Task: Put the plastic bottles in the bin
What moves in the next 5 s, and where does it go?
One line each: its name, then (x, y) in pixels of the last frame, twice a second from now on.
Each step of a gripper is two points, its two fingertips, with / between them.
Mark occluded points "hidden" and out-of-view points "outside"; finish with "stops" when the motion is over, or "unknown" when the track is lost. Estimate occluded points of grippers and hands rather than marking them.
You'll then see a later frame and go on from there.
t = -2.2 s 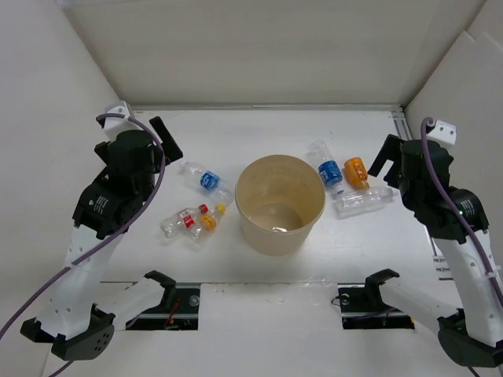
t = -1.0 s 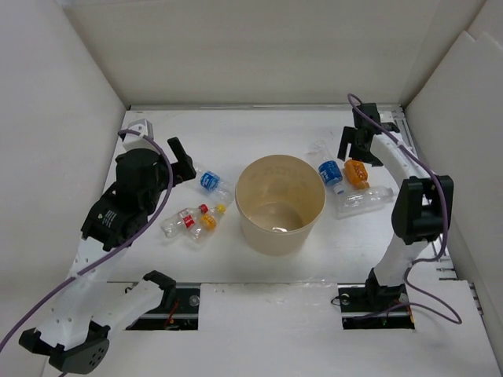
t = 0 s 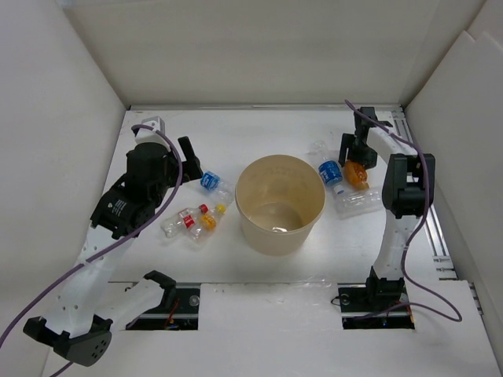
orange bottle: (356, 174) (357, 174) (363, 161) (353, 119) (289, 103) (254, 106) (268, 121) (280, 176) (276, 208) (273, 212) (273, 212)
clear bottle with blue label: (327, 167) (328, 167) (329, 167) (328, 167) (328, 168) (329, 167) (328, 168) (328, 168) (328, 167) (328, 167) (336, 149)
robot's left gripper: (164, 167)/(198, 160) (167, 167)/(200, 160) (171, 161)/(204, 155) (218, 108)/(247, 112) (259, 114)/(276, 127) (255, 113)/(272, 127) (262, 125)/(271, 135) (283, 161)/(295, 174) (282, 162)/(297, 178) (259, 137)/(281, 151) (247, 138)/(274, 147)
robot's right gripper: (345, 167)/(365, 170) (344, 173)/(367, 177) (354, 164)/(371, 168) (353, 117)/(372, 122) (270, 94)/(285, 94) (232, 107)/(240, 105) (267, 115)/(279, 112) (332, 127)/(359, 133) (328, 155)/(354, 160) (307, 150)/(329, 152) (315, 156)/(329, 157)

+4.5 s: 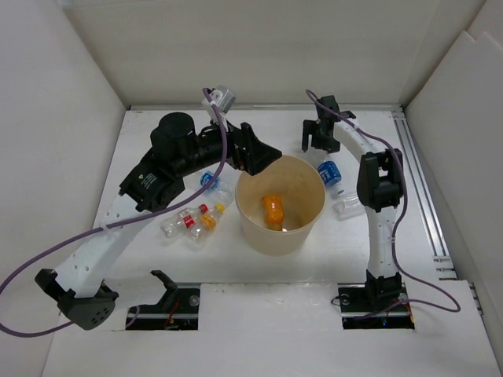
clear bottle with blue label: (328, 167) (337, 148) (336, 129) (309, 119) (290, 139) (299, 197) (287, 211) stops
clear unlabelled bottle: (364, 201) (364, 201) (364, 201) (364, 201) (364, 201) (364, 201) (364, 201) (364, 198) (358, 156) (307, 93) (280, 80)
robot's left gripper: (257, 138)/(281, 151) (248, 138)/(275, 147) (267, 101)/(294, 115) (291, 104)/(312, 123) (300, 124)/(309, 134) (303, 177)/(324, 197) (288, 165)/(313, 184) (270, 150)/(299, 166) (247, 77)/(279, 77) (276, 83)/(297, 91) (280, 87)/(295, 94)
robot's right gripper: (307, 152)/(327, 153) (317, 155)/(330, 156) (333, 84)/(346, 87) (294, 77)/(300, 77) (278, 96)/(282, 91) (343, 144)/(365, 162) (371, 178)/(386, 201) (373, 189)/(381, 204) (369, 169)/(374, 176) (308, 64)/(314, 65) (277, 66)/(281, 66)

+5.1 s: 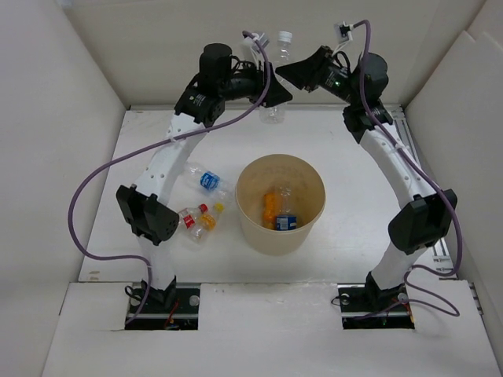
clear unlabelled bottle: (277, 79) (281, 149) (282, 203) (281, 219) stops
clear bottle with blue label: (208, 181) (208, 181) (208, 181) (208, 181) (210, 180) (212, 173) (219, 123) (226, 94) (232, 106) (270, 152) (281, 189)
robot's left gripper: (285, 92)/(291, 95) (277, 150)/(288, 157) (257, 141)/(283, 150) (186, 144)/(208, 125) (191, 169)/(208, 148) (201, 171)/(204, 166) (208, 115)/(215, 109) (221, 69)/(228, 67) (218, 81)/(235, 77) (175, 114)/(200, 98) (173, 184)/(198, 167)
robot's right gripper: (276, 69)/(281, 68) (323, 90)/(336, 87) (327, 113)/(345, 112) (324, 121)/(343, 119) (320, 124)/(342, 121) (318, 125)/(340, 121) (297, 99)/(318, 92) (228, 113)/(245, 100) (219, 119)/(226, 114) (269, 171)/(287, 163) (291, 173)/(318, 162)

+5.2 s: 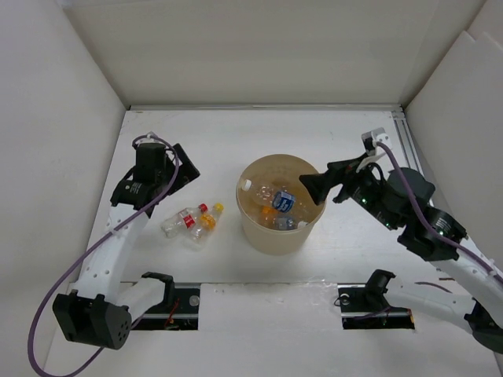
small bottle with yellow cap: (206, 224) (206, 224) (206, 224) (211, 228) (215, 231) (220, 200) (226, 135) (231, 96) (243, 107) (267, 148) (297, 196)
robot's left gripper: (171, 187)/(196, 171) (201, 202)/(230, 199) (201, 215)/(229, 212) (199, 221)/(226, 219) (210, 223)/(224, 222) (218, 192)/(229, 190) (215, 110)/(228, 107) (227, 75)/(239, 74) (246, 91)/(256, 91) (213, 99)/(245, 99) (182, 164)/(214, 167)
robot's right gripper: (301, 175)/(327, 163) (307, 191)/(331, 178) (323, 198)/(344, 185) (327, 204)/(347, 190) (330, 207)/(350, 192) (321, 201)/(343, 186) (291, 181)/(314, 163) (233, 130)/(259, 111) (222, 124)/(238, 113) (253, 163)/(270, 152) (284, 174)/(310, 160)

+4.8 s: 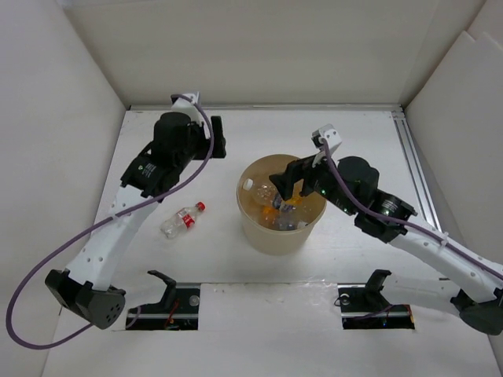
small bottle with yellow cap: (294, 200) (301, 190) stops
bottle with red cap and label: (183, 221) (183, 221) (183, 221) (183, 221) (183, 221) (181, 206) (189, 158) (204, 108) (219, 115) (226, 130) (269, 166)
robot's left gripper: (191, 139)/(223, 140) (178, 178)/(209, 185) (191, 193)/(217, 203) (188, 203)/(213, 214) (188, 207)/(209, 216) (189, 200)/(196, 203) (179, 156)/(186, 156) (201, 83)/(209, 82) (213, 84)/(221, 83) (216, 95)/(237, 91) (198, 91)/(224, 85)
robot's right gripper: (270, 175)/(296, 161) (304, 180)/(328, 164) (312, 192)/(332, 174) (318, 199)/(335, 178) (318, 202)/(335, 181) (316, 201)/(334, 180) (297, 185)/(318, 167) (235, 147)/(258, 129) (209, 133)/(233, 117) (213, 128)/(224, 121) (262, 156)/(286, 143)

